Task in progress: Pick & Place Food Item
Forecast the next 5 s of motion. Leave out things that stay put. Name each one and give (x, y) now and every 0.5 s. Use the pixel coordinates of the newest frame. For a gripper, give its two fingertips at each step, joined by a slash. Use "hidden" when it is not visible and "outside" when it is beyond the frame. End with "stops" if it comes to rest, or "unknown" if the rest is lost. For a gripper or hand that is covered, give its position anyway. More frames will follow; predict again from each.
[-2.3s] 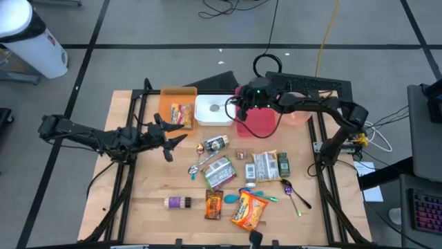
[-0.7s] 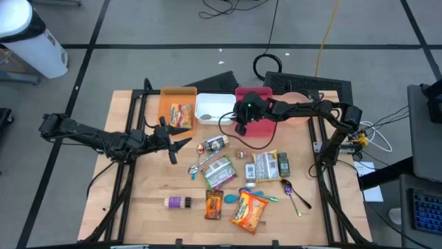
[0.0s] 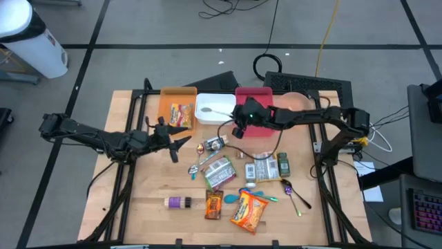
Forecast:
robot's right gripper: (230, 115)/(230, 114) (231, 121)/(232, 119) (226, 123)/(226, 122) (224, 120)/(224, 119) (225, 121)/(225, 120) (225, 125)/(224, 121) (226, 126)/(224, 119) (226, 124)/(224, 116) (226, 127)/(224, 118) (225, 130)/(224, 121) (223, 133)/(222, 124)

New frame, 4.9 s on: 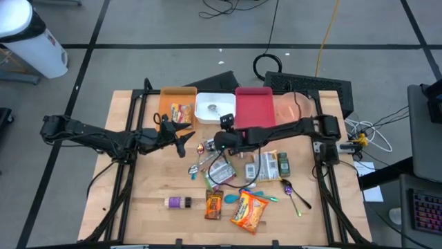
robot's left gripper: (192, 124)/(196, 132) (190, 128)/(193, 136) (186, 139)/(188, 148) (189, 149)/(191, 158) (190, 152)/(194, 158) (191, 142)/(195, 147) (193, 139)/(197, 144) (194, 138)/(198, 143) (195, 139)/(199, 144) (196, 139)/(200, 144) (200, 142)/(204, 147)
robot's right gripper: (224, 133)/(222, 124) (231, 131)/(231, 119) (243, 142)/(244, 130) (249, 150)/(249, 138) stops

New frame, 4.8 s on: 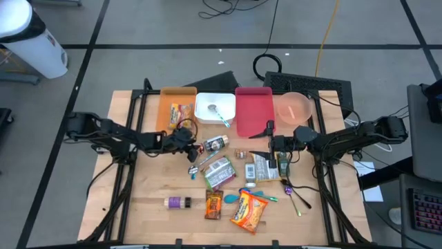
gold spoon with teal handle: (197, 161) (197, 161) (197, 161) (198, 160) (198, 160) (198, 160) (198, 160) (196, 158) (194, 155) (195, 150) (201, 145)
silver spoon with blue patterned handle: (203, 163) (204, 160) (206, 157) (207, 154) (207, 154) (207, 154) (207, 154) (207, 154) (204, 152) (203, 161) (204, 167)
robot's left gripper: (196, 141)/(200, 146) (201, 143)/(206, 149) (202, 143)/(206, 148) (201, 140)/(206, 146) (200, 141)/(204, 147) (200, 142)/(204, 148) (200, 144)/(204, 149) (202, 145)/(203, 145) (201, 143)/(201, 143) (199, 136)/(199, 136) (205, 133)/(205, 133)

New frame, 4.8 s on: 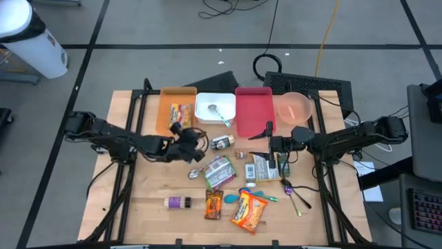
gold spoon with teal handle: (196, 146) (208, 143) (216, 142) (222, 147) (223, 147) (224, 147) (224, 147) (224, 147) (224, 147) (224, 146) (225, 142)
robot's left gripper: (201, 133)/(201, 133) (210, 132)/(210, 132) (218, 131)/(218, 131) (224, 137)/(224, 137) (225, 137)/(225, 137) (225, 137)/(225, 137) (225, 138)/(225, 138) (225, 134)/(226, 136) (225, 135)/(227, 139) (224, 131)/(228, 142) (209, 132)/(214, 143)
robot's right gripper: (249, 151)/(248, 139) (249, 152)/(248, 140) (240, 157)/(238, 145) (224, 159)/(222, 148) (223, 158)/(221, 149) (222, 155)/(222, 153) (222, 152)/(222, 152) (222, 152)/(222, 152) (222, 151)/(222, 151) (222, 150)/(222, 150) (225, 148)/(225, 148)

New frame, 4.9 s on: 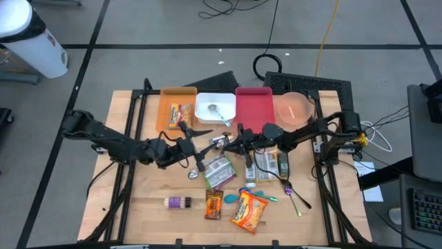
robot's left gripper: (213, 131)/(218, 143) (189, 135)/(194, 145) (195, 132)/(200, 142) (211, 136)/(213, 147) (214, 134)/(216, 144) (215, 137)/(215, 138) (214, 136)/(214, 137) (211, 135)/(211, 136) (209, 135)/(209, 136) (219, 134)/(219, 134) (220, 133)/(220, 134)
robot's right gripper: (223, 148)/(223, 148) (229, 136)/(229, 136) (224, 141)/(224, 141) (225, 145)/(225, 145) (226, 147)/(226, 147) (226, 147)/(226, 147) (226, 150)/(225, 144) (227, 151)/(226, 140) (236, 147)/(235, 136) (236, 145)/(236, 134) (236, 143)/(236, 134)

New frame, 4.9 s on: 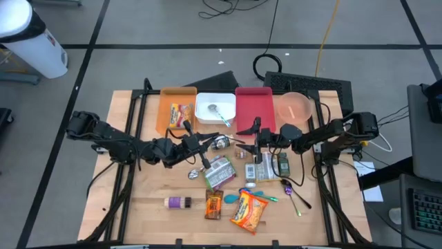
gold spoon with teal handle: (230, 138) (230, 137) (228, 135) (222, 131) (215, 117) (213, 107) (216, 101) (218, 104) (218, 104) (217, 110) (216, 114)
robot's left gripper: (220, 134)/(220, 134) (220, 132)/(221, 133) (219, 128)/(221, 132) (202, 119)/(210, 130) (178, 124)/(187, 133) (177, 130)/(184, 138) (177, 132)/(184, 141) (175, 125)/(182, 133) (185, 124)/(190, 132) stops
robot's right gripper: (236, 144)/(236, 134) (236, 141)/(236, 139) (236, 139)/(236, 139) (234, 133)/(234, 133) (231, 117)/(231, 117) (224, 111)/(224, 111) (229, 105)/(229, 105) (227, 109)/(227, 109) (226, 110)/(226, 110) (225, 116)/(225, 116) (224, 120)/(224, 120)

